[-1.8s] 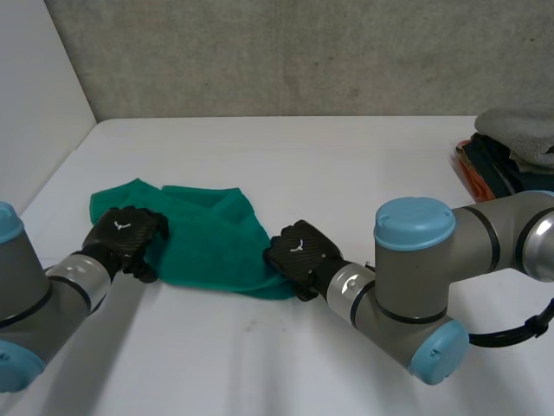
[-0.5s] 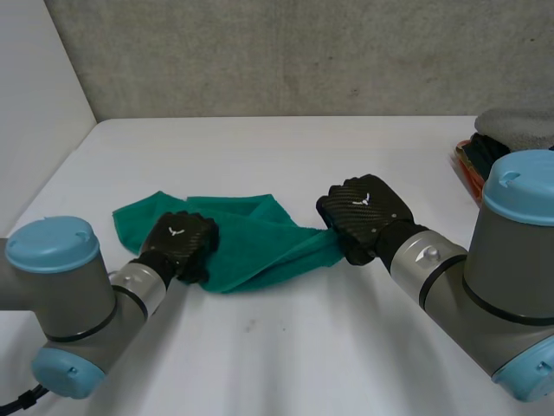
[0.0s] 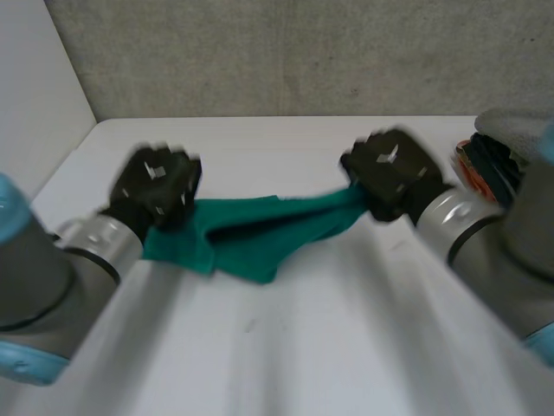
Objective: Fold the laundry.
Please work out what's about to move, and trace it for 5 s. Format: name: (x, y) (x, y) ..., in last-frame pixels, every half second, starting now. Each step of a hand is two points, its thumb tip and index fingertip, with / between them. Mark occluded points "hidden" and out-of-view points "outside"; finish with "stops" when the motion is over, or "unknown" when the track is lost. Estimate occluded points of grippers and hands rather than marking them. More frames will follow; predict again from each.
green towel: (249, 232) (351, 273) (338, 267) (325, 261) (312, 240) (297, 211) (294, 215) (293, 229) (287, 237) (276, 236) (271, 239)
left robot hand: (180, 222)/(194, 196) (203, 220)/(219, 196) (194, 228)/(207, 205) (186, 237)/(196, 215) (184, 224)/(191, 202) (185, 196)/(191, 174) (182, 202)/(188, 180) (177, 217)/(184, 195) (161, 218)/(168, 196) (154, 215)/(161, 192) (159, 222)/(168, 199)
right robot hand: (374, 211)/(351, 180) (385, 192)/(364, 166) (406, 209)/(382, 183) (426, 226)/(401, 200) (416, 245)/(391, 216) (386, 265)/(362, 232) (383, 248)/(359, 216) (386, 221)/(361, 193) (416, 185)/(387, 152) (403, 202)/(366, 169) (357, 232)/(323, 212)

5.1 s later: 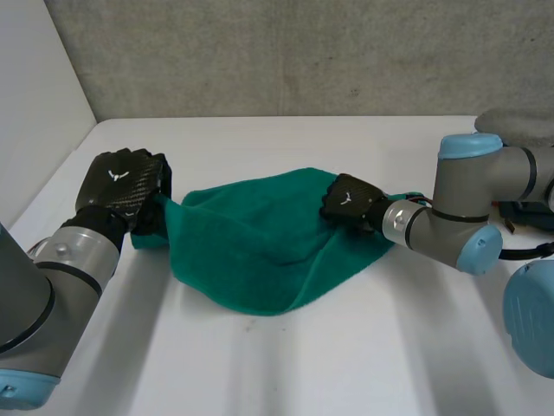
green towel: (271, 239) (275, 202) (327, 253) (307, 72) (286, 226) (284, 228) (287, 223) (290, 221) (292, 212) (303, 228) (304, 128)
left robot hand: (159, 222)/(168, 199) (126, 184)/(132, 157) (158, 215)/(166, 194) outside (154, 262)/(166, 240) (153, 297)/(169, 266) (174, 279)/(191, 245) (201, 250)/(214, 224) (186, 217)/(197, 193) (153, 225)/(166, 203) outside
right robot hand: (351, 230)/(325, 216) (457, 151)/(434, 127) (485, 204)/(456, 179) outside (426, 259)/(405, 227) (424, 266)/(402, 231) (424, 271)/(402, 233) (421, 275)/(400, 240) (430, 259)/(408, 226) (467, 244)/(438, 215) outside

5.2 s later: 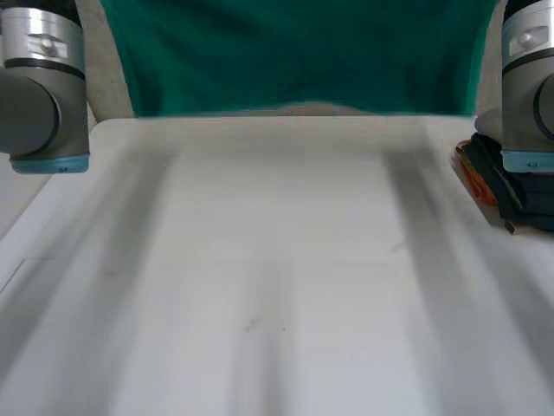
green towel: (299, 39) (286, 173) (296, 192) (300, 270) (303, 252) (315, 248) (333, 256) (351, 263) (333, 262) (315, 262) (301, 263)
left robot hand: outside (138, 196)/(149, 174) (143, 228)/(154, 201) (123, 321)/(145, 294) (154, 224)/(170, 196) (175, 219)/(196, 164) (165, 229)/(187, 162) (156, 238)/(178, 161) (197, 246)/(221, 167) (238, 253)/(264, 172) (260, 259)/(282, 180)
right robot hand: outside (435, 200)/(417, 171) (454, 242)/(432, 214) (516, 311)/(479, 282) (464, 218)/(441, 189) (452, 211)/(430, 160) (458, 211)/(433, 164) (463, 210)/(435, 168) (438, 238)/(413, 201) (412, 267)/(390, 234) (379, 268)/(358, 219)

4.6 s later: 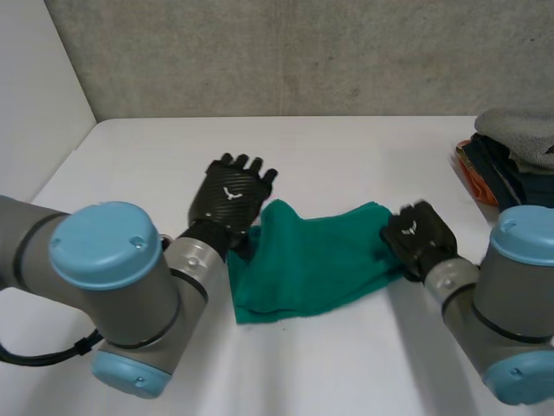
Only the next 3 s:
green towel: (312, 262) (298, 263) (284, 264) (264, 264) (264, 264) (263, 258) (335, 161)
left robot hand: (247, 255)/(273, 173) (264, 260)/(285, 182) (280, 265)/(297, 190) (225, 257)/(243, 191) (242, 235)/(278, 149) (259, 253)/(314, 168) (256, 204)/(306, 103)
right robot hand: (407, 273)/(385, 240) (372, 267)/(351, 214) (337, 262)/(318, 187) (318, 280)/(292, 210) (308, 285)/(276, 215) (274, 303)/(250, 244) (349, 167)/(332, 111)

